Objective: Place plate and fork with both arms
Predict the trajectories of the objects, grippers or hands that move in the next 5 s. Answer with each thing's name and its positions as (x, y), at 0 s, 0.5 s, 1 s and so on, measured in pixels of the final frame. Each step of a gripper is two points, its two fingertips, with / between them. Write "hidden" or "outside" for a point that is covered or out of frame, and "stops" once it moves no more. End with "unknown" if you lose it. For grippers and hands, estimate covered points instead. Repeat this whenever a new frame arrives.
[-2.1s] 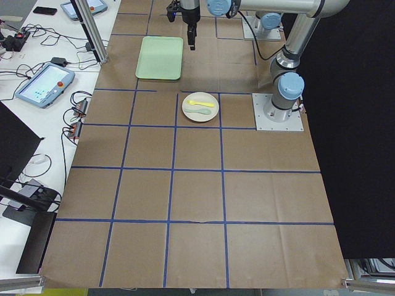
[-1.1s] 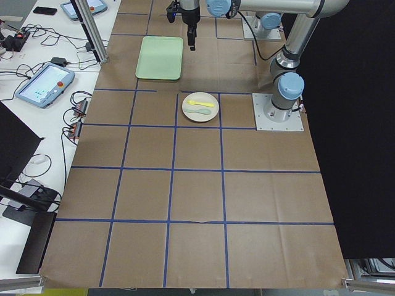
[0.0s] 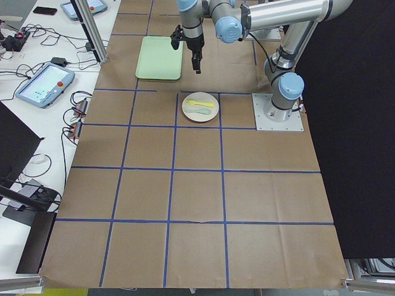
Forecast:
round white plate: (201, 107) (201, 107) (201, 107) (201, 107) (201, 107) (201, 107) (197, 104) (191, 97) (177, 79) (161, 61) (159, 57)
yellow plastic fork: (201, 104) (201, 104) (201, 104) (201, 104) (201, 104) (201, 104) hidden hidden (181, 81) hidden hidden
robot's left gripper: (199, 74)/(200, 61) (203, 106)/(204, 91) (200, 123)/(201, 107) (197, 125)/(198, 110) (198, 128)/(198, 115) (199, 125)/(199, 120) (199, 122)/(199, 121) (194, 115)/(194, 114) (178, 92)/(178, 91) (163, 75)/(163, 74) (157, 69)/(157, 69)

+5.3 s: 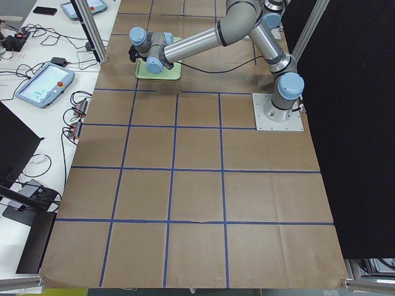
robot's left gripper: (155, 68)/(155, 67) (157, 67)/(157, 66) (161, 67)/(161, 63) (167, 57)/(168, 44) (187, 45)/(188, 33) (191, 44)/(193, 32) (193, 48)/(195, 35) stops
robot's right gripper: outside outside outside outside outside outside (178, 6)/outside (166, 25)/(168, 17) (160, 39)/(162, 30) (159, 49)/(161, 40) (160, 50)/(161, 44)

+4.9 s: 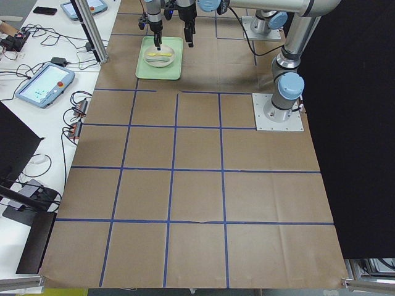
yellow plastic fork: (160, 54) (160, 54) (160, 54) (160, 54) (160, 54) (159, 53) (158, 52) (158, 50) (161, 41) stops
robot's right gripper: (160, 50)/(161, 44) (161, 52)/(162, 47) (162, 54)/(163, 49) (161, 56)/(162, 51) (161, 57)/(162, 52) (161, 56)/(162, 53) (161, 55)/(162, 54) (160, 52)/(160, 50) (162, 44)/(163, 43) (166, 34)/(167, 32) (164, 41)/(165, 39)

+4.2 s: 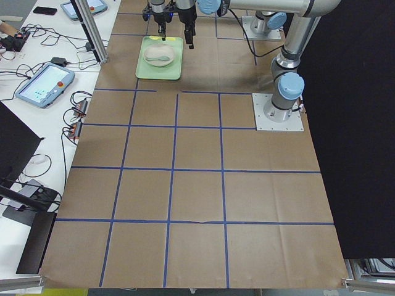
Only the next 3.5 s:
robot's right gripper: (164, 40)/(165, 39) (166, 34)/(166, 33) (164, 42)/(164, 40) (162, 41)/(163, 35) (166, 22)/(168, 14) (180, 3)/outside outside outside

